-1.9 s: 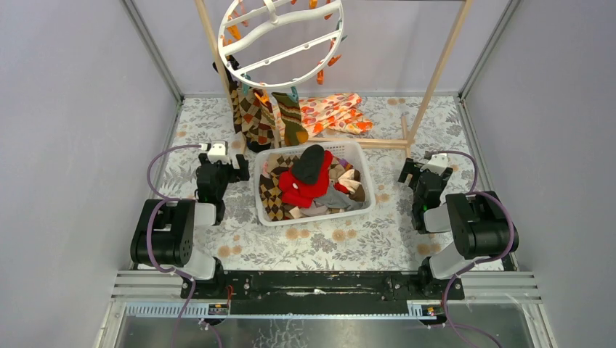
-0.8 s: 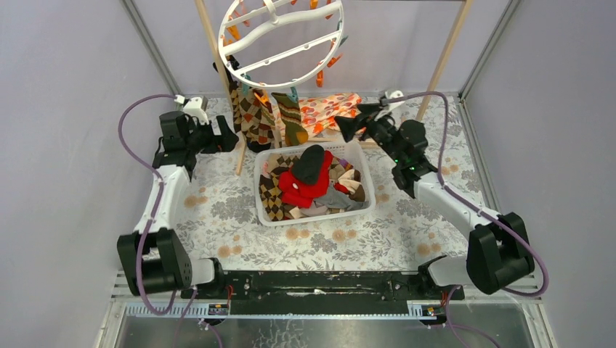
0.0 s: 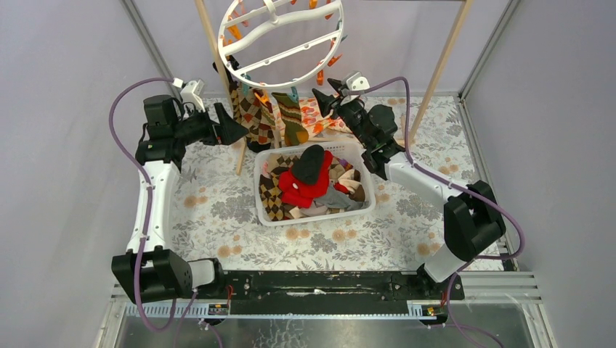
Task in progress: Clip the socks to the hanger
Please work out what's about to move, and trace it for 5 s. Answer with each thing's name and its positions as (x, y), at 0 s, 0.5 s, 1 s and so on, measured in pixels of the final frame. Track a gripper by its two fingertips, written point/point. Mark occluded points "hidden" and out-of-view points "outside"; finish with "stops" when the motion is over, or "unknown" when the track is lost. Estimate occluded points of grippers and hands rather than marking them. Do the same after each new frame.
white round clip hanger: (281, 37) (281, 36) (293, 38) (295, 46) (289, 50) (289, 50) (291, 50) (290, 51) (299, 48) (306, 47) (307, 47)
olive striped sock: (291, 119) (292, 119) (301, 118) (298, 123) (285, 129) (273, 132) stops
robot's left gripper: (228, 128)/(248, 129) (231, 127)/(250, 128) (238, 124)/(257, 126) (260, 122)/(280, 131) (268, 116)/(287, 126) (276, 106)/(293, 114) (281, 108)/(296, 113) (284, 107)/(290, 108) stops
robot's right gripper: (313, 88)/(327, 78) (315, 80)/(318, 78) (321, 83)/(323, 82) (321, 100)/(323, 98) (308, 115)/(310, 113) (292, 123)/(295, 122) (284, 125)/(287, 123) (276, 126)/(283, 123) (288, 140)/(298, 134) (282, 130)/(281, 128) (281, 115)/(279, 115)

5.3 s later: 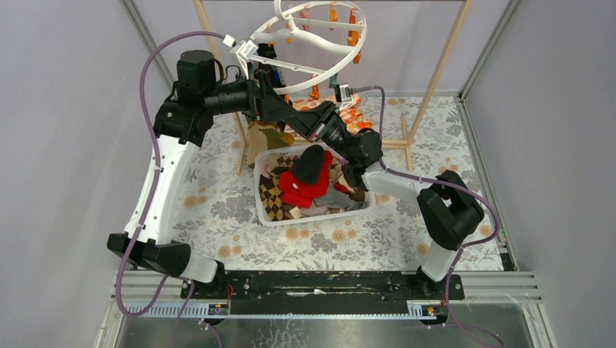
red Santa sock: (305, 184) (305, 184) (305, 184) (305, 184) (305, 184) (299, 185) (294, 183) (291, 177) (289, 181) (283, 190) (283, 193)
red Santa sock: (295, 195) (295, 195) (295, 195) (295, 195) (295, 195) (294, 195) (290, 191) (288, 184) (286, 188) (282, 198) (282, 200)
olive striped sock: (270, 131) (265, 132) (258, 133) stops
robot's left gripper: (282, 106)/(296, 110) (258, 102)/(281, 105) (259, 102)/(278, 104) (263, 98)/(271, 98) (265, 99)/(267, 99) stops
robot's right gripper: (279, 113)/(279, 113) (270, 114)/(271, 114) (262, 112)/(264, 111) (261, 109)/(264, 108) (266, 145)/(294, 131) (296, 193)/(319, 179) (294, 200)/(302, 192) (290, 170)/(290, 170) (302, 167)/(313, 163) (288, 196)/(299, 174) (288, 202)/(293, 188)

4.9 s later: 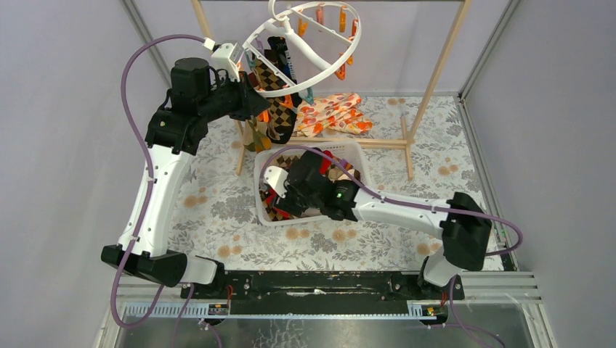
red Santa sock: (283, 193) (284, 191) (287, 183) (295, 191) (283, 180) (281, 169) (280, 163) (287, 171) (284, 165) (279, 158) (278, 156)
robot's left gripper: (265, 103)/(269, 104) (265, 103)/(268, 103) (266, 103)/(269, 103) (267, 103)/(270, 104) (272, 106)/(275, 106) (275, 109)/(278, 110) (277, 112)/(279, 112) (275, 110)/(277, 111) (269, 105)/(272, 105) stops
robot's right gripper: (284, 204)/(291, 186) (290, 189)/(292, 183) (292, 170)/(292, 170) (292, 160)/(292, 160) (287, 148)/(287, 148) (282, 134)/(282, 134) (279, 125)/(279, 125) (289, 142)/(289, 142) (283, 139)/(283, 139) (273, 135)/(273, 135) (273, 133)/(273, 133)

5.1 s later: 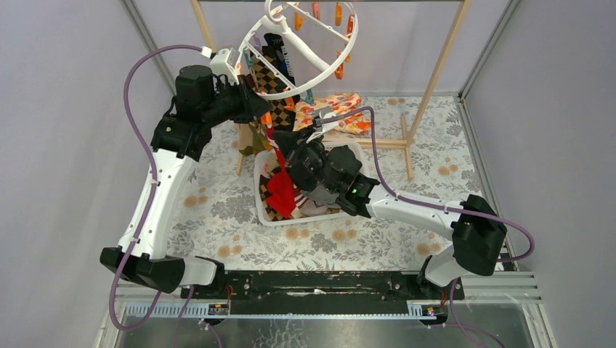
red Santa sock: (278, 156) (275, 152) (274, 149) (273, 147) (274, 145) (273, 140) (275, 134) (279, 130) stops
robot's left gripper: (268, 106)/(271, 106) (268, 106)/(272, 106) (267, 105)/(271, 105) (266, 104)/(269, 104) (255, 104)/(274, 105) (243, 102)/(272, 103) stops
robot's right gripper: (274, 132)/(274, 132) (272, 126)/(272, 126) (269, 125)/(269, 125) (266, 117)/(266, 117) (267, 116)/(267, 116) (251, 125)/(270, 118) (293, 118)/(307, 112) (289, 112)/(299, 108) (287, 108)/(297, 104) (292, 102)/(302, 98) (292, 99)/(297, 97)

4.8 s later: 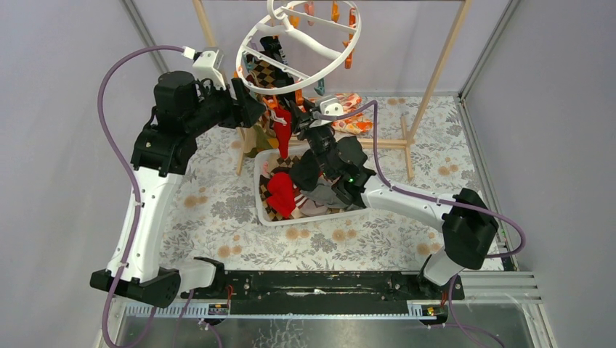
red Santa sock: (282, 129) (280, 130) (275, 133) (272, 131) (270, 128) (270, 128) (268, 129) (266, 124) stops
robot's left gripper: (244, 105)/(265, 107) (244, 107)/(265, 109) (256, 100)/(276, 105) (269, 103)/(288, 107) (273, 101)/(289, 103) (276, 97)/(291, 98) (280, 96)/(290, 97) (277, 88)/(286, 88) (277, 92)/(284, 91) stops
robot's right gripper: (290, 101)/(300, 97) (290, 102)/(295, 100) (281, 107)/(285, 105) (275, 108)/(280, 106) (273, 108)/(278, 106) (272, 107)/(276, 105) (271, 109)/(275, 107) (261, 132)/(274, 124) (275, 119)/(288, 115) (270, 104)/(282, 102) (274, 104)/(278, 103)

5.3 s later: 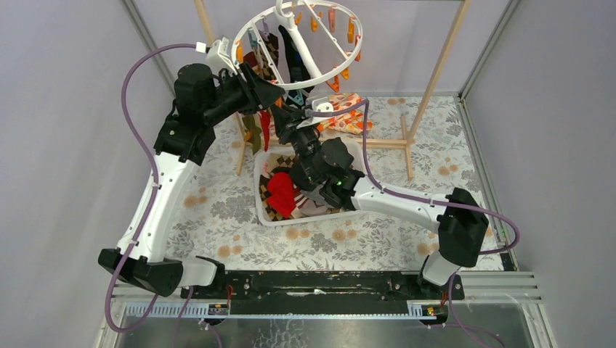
red Santa sock: (282, 196) (282, 196) (282, 196) (282, 196) (282, 196) (282, 196) (282, 197) (280, 198) (281, 197) (292, 188) (301, 179)
robot's right gripper: (272, 104)/(277, 103) (270, 104)/(274, 103) (269, 103)/(273, 101) (269, 104)/(274, 102) (270, 117)/(288, 110) (295, 161)/(313, 152) (303, 176)/(317, 171) (287, 210)/(297, 194) (284, 203)/(284, 203) (302, 166)/(302, 166) (321, 164)/(336, 158)

